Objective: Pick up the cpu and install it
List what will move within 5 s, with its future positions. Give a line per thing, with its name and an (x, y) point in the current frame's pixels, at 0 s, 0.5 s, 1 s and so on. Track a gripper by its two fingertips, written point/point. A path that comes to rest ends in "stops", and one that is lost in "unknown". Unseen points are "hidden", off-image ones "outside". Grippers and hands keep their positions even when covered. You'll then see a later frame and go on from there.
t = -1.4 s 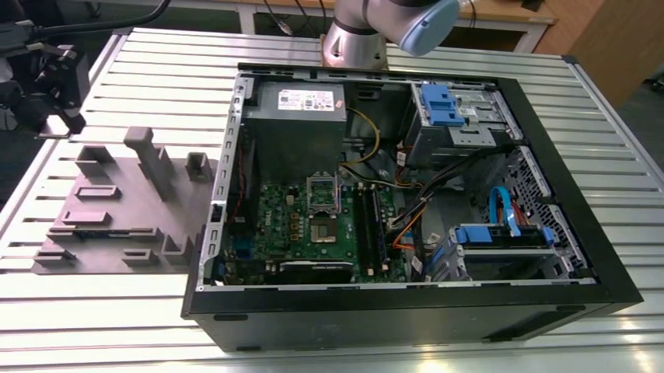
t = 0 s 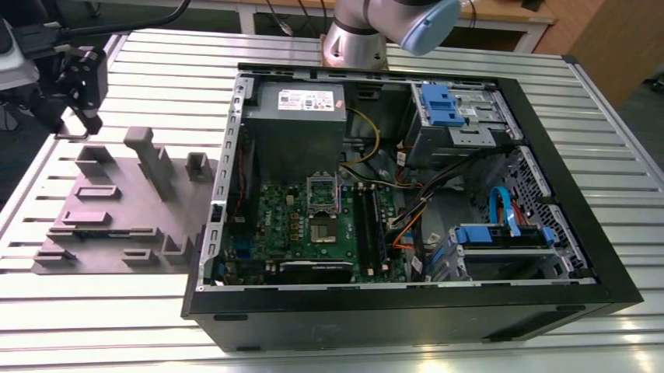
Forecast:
silver square CPU: (73, 126) (74, 125) (75, 125) (76, 124) (77, 123) (79, 122) (82, 122) (91, 122) (100, 122) (109, 122) (123, 123)
gripper: (97, 139)/(62, 139) (104, 139)/(70, 139) (105, 139)/(70, 139) (103, 137)/(69, 137) (102, 134)/(67, 134) (102, 134)/(67, 134) (107, 134)/(72, 134) (114, 134)/(80, 134) (123, 134)/(89, 134) (133, 134)/(99, 134) (147, 134)/(112, 134)

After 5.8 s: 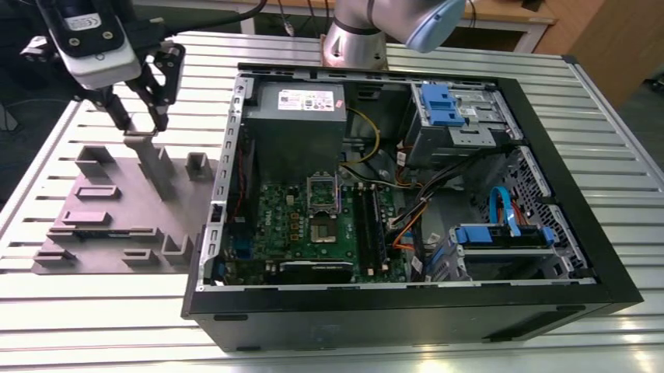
silver square CPU: (140, 124) (150, 124) (161, 124) (171, 125) (181, 125) (189, 125) (198, 125) (204, 126) (211, 126) (221, 126) (230, 126)
gripper: (163, 134)/(129, 134) (173, 135)/(139, 134) (183, 135)/(149, 134) (193, 135)/(159, 134) (202, 135)/(168, 134) (211, 135)/(177, 134) (219, 135)/(186, 135) (226, 135)/(193, 135) (232, 135)/(199, 135) (240, 135)/(207, 135) (249, 135)/(217, 135)

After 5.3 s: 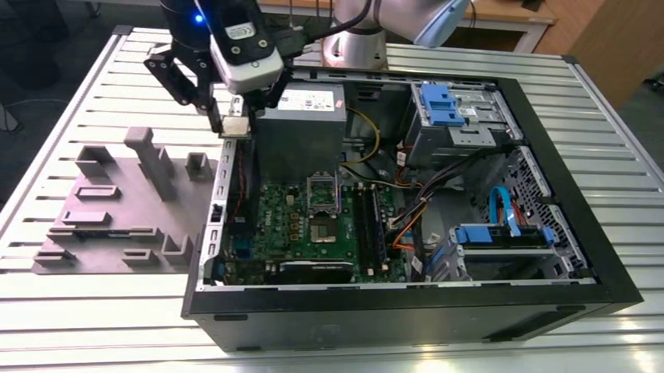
silver square CPU: (236, 126) (246, 127) (257, 128) (265, 128) (273, 128) (281, 128) (289, 129) (297, 129) (305, 129) (313, 129) (316, 130)
gripper: (255, 135)/(222, 135) (267, 135)/(235, 135) (276, 135)/(244, 135) (284, 135)/(252, 135) (291, 135)/(260, 135) (299, 135)/(268, 135) (308, 135)/(276, 135) (317, 135)/(285, 135) (324, 135)/(292, 135) (331, 136)/(300, 135) (336, 136)/(305, 135)

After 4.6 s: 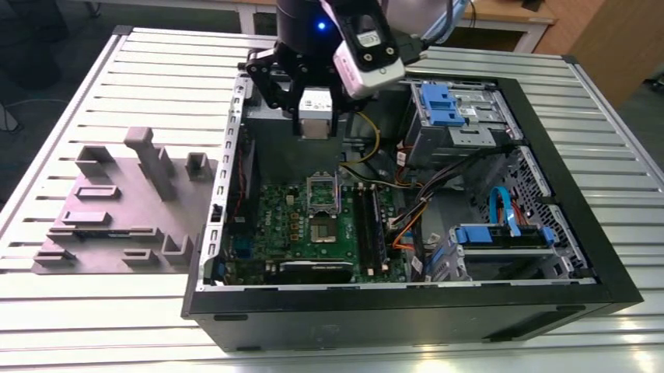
silver square CPU: (314, 130) (317, 130) (320, 130) (320, 131) (320, 133) (320, 136) (319, 140) (319, 144) (319, 147) stops
gripper: (333, 136)/(301, 135) (336, 136)/(305, 135) (336, 136)/(305, 135) (337, 137)/(305, 137) (337, 140)/(305, 140) (337, 142)/(305, 142) (337, 147)/(305, 146) (336, 151)/(305, 151) (336, 153)/(305, 153) (337, 153)/(306, 153) (342, 153)/(311, 153)

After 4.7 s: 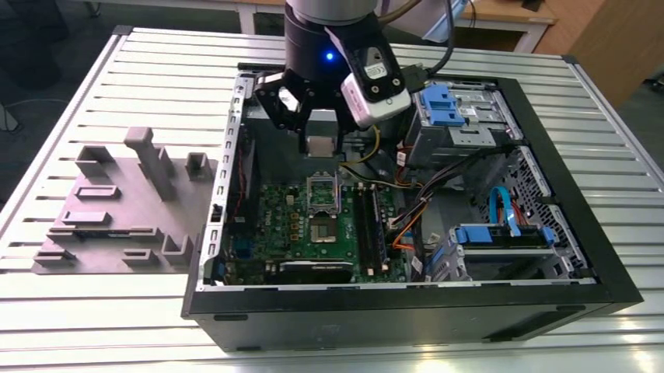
silver square CPU: (321, 147) (324, 148) (327, 150) (328, 153) (327, 159) (327, 164) stops
gripper: (338, 153)/(308, 153) (344, 153)/(314, 153) (346, 155)/(316, 155) (346, 160)/(316, 159) (345, 165)/(316, 165) (345, 171)/(316, 171) stops

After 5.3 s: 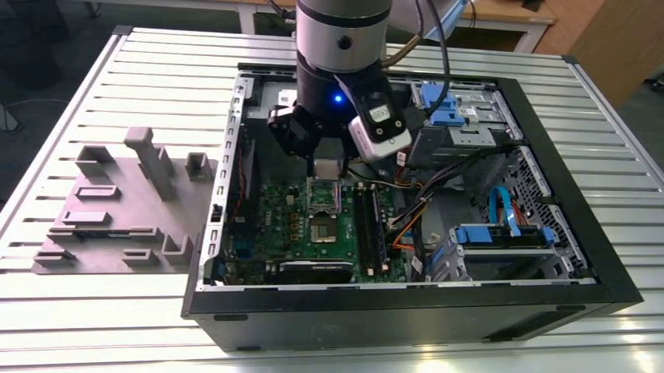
silver square CPU: (327, 169) (326, 173) (326, 176) (326, 178) (326, 179) (326, 180) (326, 181) (325, 183) (325, 185) (324, 191) (324, 197)
gripper: (344, 176)/(315, 176) (343, 179)/(315, 179) (343, 183)/(315, 183) (343, 184)/(315, 185) (342, 186)/(315, 186) (342, 186)/(315, 186) (342, 187)/(315, 187) (342, 188)/(315, 188) (342, 190)/(314, 191) (341, 196)/(314, 197) (341, 205)/(314, 205)

